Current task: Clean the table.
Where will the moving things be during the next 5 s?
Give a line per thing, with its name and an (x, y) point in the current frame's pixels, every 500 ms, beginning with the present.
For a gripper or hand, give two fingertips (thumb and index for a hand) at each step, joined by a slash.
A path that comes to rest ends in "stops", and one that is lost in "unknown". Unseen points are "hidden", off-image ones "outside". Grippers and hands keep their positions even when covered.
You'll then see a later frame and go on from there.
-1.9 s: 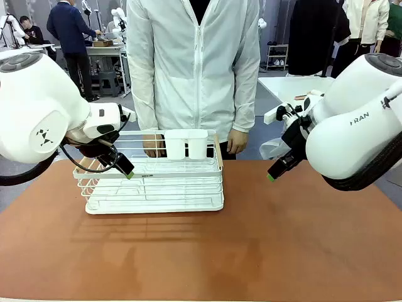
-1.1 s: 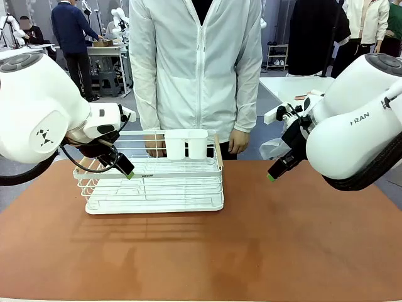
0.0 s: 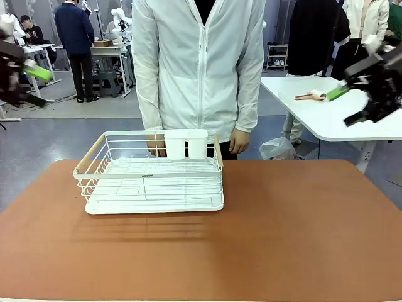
pink-handled lint roller: (313, 96) (313, 96) (313, 96) (313, 96) (313, 96) (313, 96) (315, 95) (317, 82) (316, 97) (315, 112) (314, 116)
hand on the left: (166, 152)/(163, 157) (165, 152)/(161, 157) (163, 152)/(158, 157) (159, 152)/(155, 157) (169, 153)/(164, 158) (220, 141)/(215, 147) (247, 135)/(242, 140) (207, 138)/(202, 145) (192, 144)/(187, 150) (177, 150)/(172, 155) (168, 152)/(163, 157)
hand on the right: (231, 150)/(234, 154) (227, 149)/(231, 152) (225, 147)/(229, 150) (222, 145)/(226, 148) (257, 114)/(264, 117) (293, 92)/(302, 92) (305, 93)/(313, 94) (323, 73)/(317, 81) (321, 89)/(322, 98) (319, 105)/(326, 115) (319, 109)/(328, 119)
robot's left gripper: (46, 81)/(45, 107) outside outside stops
robot's right gripper: (348, 124)/(334, 99) outside/(399, 91) outside stops

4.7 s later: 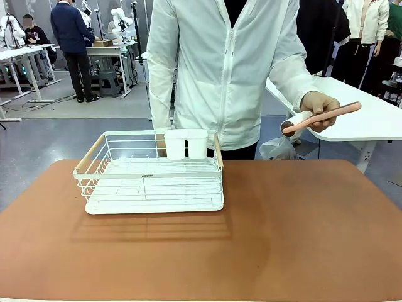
hand on the left: (171, 152)/(166, 157) (166, 153)/(161, 158) (161, 153)/(156, 158) (163, 153)/(159, 158) stops
hand on the right: (318, 111)/(328, 121) (319, 108)/(327, 118) (319, 104)/(327, 115) (320, 103)/(327, 113) (318, 104)/(326, 114) (318, 104)/(326, 114) (318, 104)/(327, 115) (319, 105)/(328, 116) stops
robot's right gripper: outside outside outside outside outside/(394, 70) (376, 116)/(362, 78) (358, 119)/(346, 82) (348, 122)/(336, 86) (340, 121)/(330, 92) (334, 113)/(330, 101) (333, 109)/(331, 106)

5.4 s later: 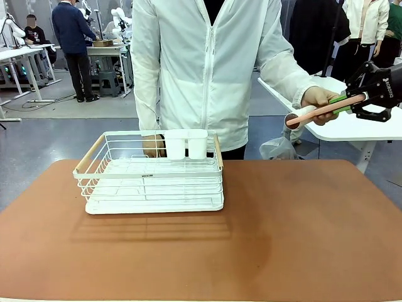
white wire dish rack: (151, 172) (151, 172) (151, 172) (151, 172) (154, 162) (171, 117) (186, 107) (201, 109) (181, 104) (190, 103) (195, 100)
pink-handled lint roller: (318, 113) (318, 113) (318, 113) (318, 113) (318, 113) (318, 113) (318, 112) (318, 112) (292, 108) (266, 123) (260, 128)
hand on the left: (164, 153)/(159, 158) (161, 153)/(156, 158) (157, 153)/(153, 158) (115, 150)/(109, 158) (106, 148)/(96, 164) (129, 109)/(118, 124) (143, 99)/(134, 114) (153, 100)/(146, 116) (139, 94)/(133, 113) (150, 93)/(144, 109) (157, 89)/(151, 104)
hand on the right: (323, 104)/(327, 117) (259, 147)/(269, 148) (246, 147)/(247, 152) (232, 149)/(234, 157) (215, 148)/(228, 166) (235, 110)/(246, 131) (243, 103)/(252, 120) (247, 103)/(254, 115) (223, 95)/(229, 111) (231, 93)/(237, 108) (237, 92)/(243, 107)
robot's right gripper: (335, 111)/(332, 103) (334, 111)/(332, 104) (334, 111)/(332, 104) (334, 111)/(332, 104) (334, 111)/(332, 104) (334, 111)/(332, 104) (334, 111)/(332, 104) (335, 110)/(332, 103) (307, 102)/(303, 95) (274, 120)/(271, 114) (275, 120)/(272, 114)

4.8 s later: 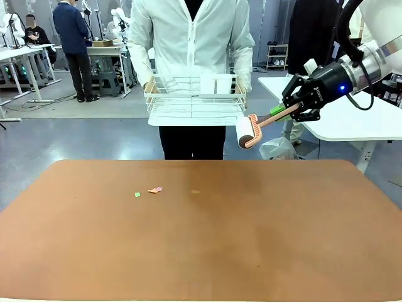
pink-handled lint roller: (260, 127) (259, 130) (241, 155) (225, 165) (214, 177) (207, 185) (204, 186) (203, 186) (195, 186) (177, 187) (157, 188)
hand on the right: (237, 91)/(242, 106) (237, 94)/(244, 109) (237, 94)/(243, 111) stops
robot's right gripper: (275, 120)/(272, 114) (273, 123)/(270, 117) (254, 148)/(250, 143) (238, 157)/(234, 152) (226, 170)/(222, 165) (223, 178)/(219, 174) (218, 179)/(214, 175) (217, 179)/(213, 175) (212, 180)/(209, 176) (192, 181)/(188, 177) (171, 182)/(167, 178)

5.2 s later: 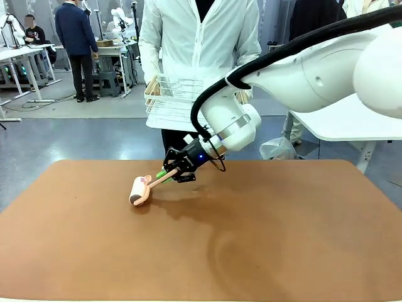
white wire dish rack: (195, 104) (198, 105) (202, 106) (205, 108) (209, 107) (210, 108) (209, 109) (206, 109) (206, 110) (208, 113) (201, 126)
pink-handled lint roller: (148, 188) (143, 177) (138, 166) (145, 156) (160, 161) (236, 147) (291, 145) (349, 145) (360, 148) stops
orange paper scrap: (143, 182) (140, 170) (137, 159) (144, 150) (158, 155) (231, 143) (284, 143) (337, 141) (349, 142) stops
pink paper scrap: hidden hidden hidden (136, 150) (150, 157) (223, 149) (278, 150) (332, 149) (343, 150) stops
hand on the left: (158, 89)/(151, 106) (161, 90)/(154, 106) (164, 91)/(157, 106) (168, 92)/(160, 107) (171, 93)/(164, 107) (171, 94)/(164, 108) (171, 94)/(163, 109) (169, 95)/(161, 109) (169, 96)/(161, 110) (171, 100)/(162, 114) (159, 111)/(151, 125)
hand on the right: (238, 97)/(245, 113) (241, 98)/(248, 114) (244, 100)/(251, 115) (248, 101)/(254, 116) (252, 101)/(258, 115) (252, 101)/(259, 115) (249, 104)/(258, 115) (247, 104)/(257, 116) (247, 105)/(257, 117) (250, 107)/(259, 120) (247, 113)/(255, 129)
robot's right gripper: (161, 183)/(157, 179) (147, 183)/(143, 179) (148, 174)/(144, 170) (160, 150)/(156, 145) (177, 151)/(172, 148) (246, 133)/(240, 131) (300, 129)/(293, 129) (363, 125)/(355, 125) (373, 131)/(365, 131) stops

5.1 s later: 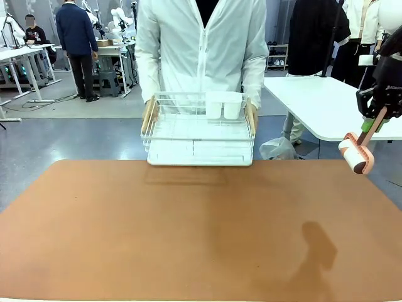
white wire dish rack: (199, 130) (201, 160) (201, 164) (200, 168) (200, 172) stops
pink-handled lint roller: (361, 147) (361, 147) (361, 147) (361, 147) (361, 147) (363, 147) (365, 148) (359, 149) (336, 152) (329, 160) (330, 171)
green paper scrap: hidden hidden hidden hidden hidden hidden hidden (364, 156) (339, 161) (331, 166) (332, 177)
hand on the left: (156, 113)/(148, 127) (143, 141)/(134, 156) (152, 143)/(145, 156) (161, 145)/(157, 156) (171, 147)/(168, 156) (164, 145)/(162, 153) (158, 142)/(155, 150) (155, 139)/(152, 147) (166, 139)/(163, 146) (171, 139)/(169, 146) (170, 138)/(167, 145)
hand on the right: (246, 115)/(254, 131) (258, 138)/(268, 154) (261, 142)/(268, 154) (263, 145)/(269, 154) (266, 148)/(269, 155) (250, 145)/(254, 151) (235, 141)/(239, 147) (226, 137)/(229, 144) (235, 137)/(238, 143) stops
robot's right gripper: (374, 130)/(366, 130) (374, 130)/(366, 130) (374, 130)/(366, 130) (374, 130)/(366, 130) (374, 130)/(366, 130) (374, 130)/(366, 130) (374, 131)/(366, 130) (374, 133)/(365, 130) (343, 139)/(340, 134) (340, 153)/(338, 147) (339, 168)/(337, 162)

